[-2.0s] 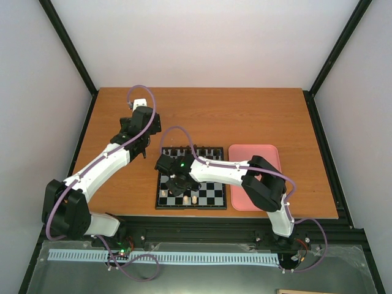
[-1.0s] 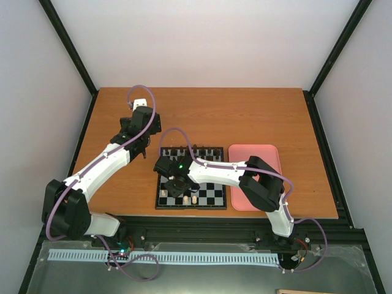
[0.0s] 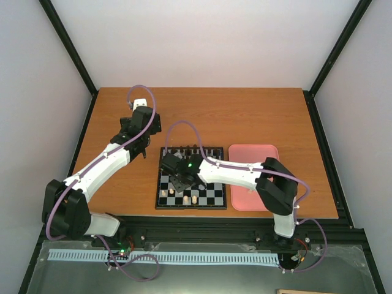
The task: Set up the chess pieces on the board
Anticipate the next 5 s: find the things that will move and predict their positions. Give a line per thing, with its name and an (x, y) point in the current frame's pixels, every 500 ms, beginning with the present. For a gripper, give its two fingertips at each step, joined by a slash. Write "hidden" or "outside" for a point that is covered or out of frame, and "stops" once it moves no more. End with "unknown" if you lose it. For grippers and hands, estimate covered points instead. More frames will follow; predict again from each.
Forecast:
robot's right gripper: (180, 182)/(188, 177) (232, 173)/(242, 172) (247, 180)/(257, 180) (248, 179)/(256, 179) (249, 180)/(255, 180) (251, 180)/(253, 180) (247, 174)/(249, 174) (197, 176)/(199, 175) (186, 188)/(187, 188) stops

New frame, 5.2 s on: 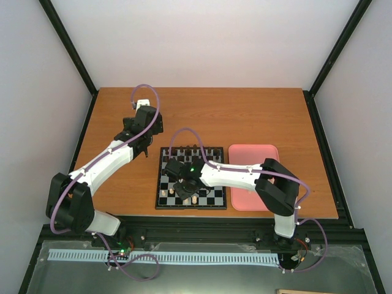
robot's right gripper: (186, 191)/(187, 190) (185, 192)/(187, 190) (185, 192)/(189, 190) (185, 185)/(191, 182) (214, 173)/(221, 170) (243, 185)/(251, 184) (245, 188)/(252, 188) (246, 187)/(254, 187) (248, 187)/(254, 187) (249, 187)/(251, 187) (228, 172)/(230, 172)

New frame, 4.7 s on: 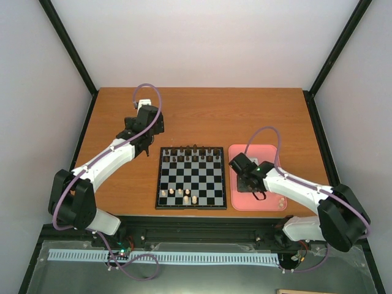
robot's right gripper: (248, 184)/(250, 184) (208, 176)/(209, 175) (192, 185)/(194, 184) (191, 187)/(192, 187) (193, 189)/(194, 188) (193, 189)/(195, 188) (192, 190)/(194, 189) (192, 190)/(195, 189) (192, 191)/(195, 189) (192, 188)/(198, 185) (201, 176)/(210, 173)

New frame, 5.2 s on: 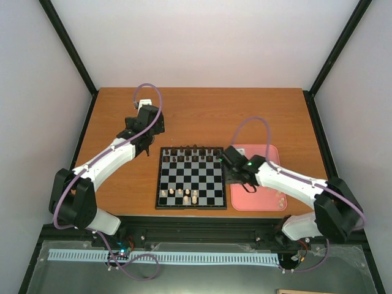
white pawn: (255, 186) hidden hidden hidden hidden hidden hidden hidden hidden hidden (202, 192)
robot's right gripper: (231, 174)/(240, 173) (249, 183)/(258, 183) (252, 183)/(261, 184) (255, 184)/(260, 185) (255, 185)/(256, 185) (212, 174)/(213, 174) (201, 190)/(203, 189) (202, 190)/(203, 190) (202, 191)/(204, 190) (200, 191)/(205, 189) (213, 179)/(224, 177)

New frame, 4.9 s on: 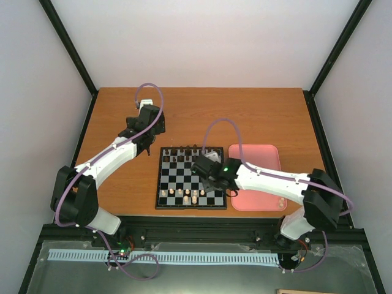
robot's right gripper: (208, 181)/(219, 177) (253, 175)/(264, 176) (260, 175)/(267, 176) (259, 174)/(265, 175) (261, 175)/(262, 175) (245, 163)/(246, 163) (212, 185)/(213, 185) (212, 189)/(213, 188) (208, 188)/(209, 187) stops

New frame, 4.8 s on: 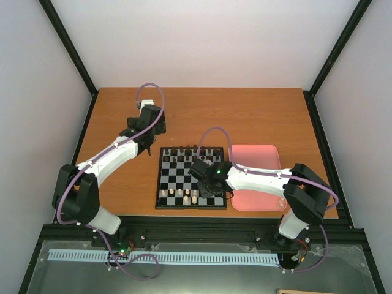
robot's right gripper: (208, 189)/(210, 188) (208, 190)/(212, 188) (207, 189)/(214, 186) (229, 177)/(240, 176) (254, 176)/(265, 177) (256, 177)/(264, 179) (257, 180)/(263, 181) (258, 179)/(259, 179) (217, 183)/(218, 182) (219, 189)/(220, 189) (218, 188)/(219, 188)

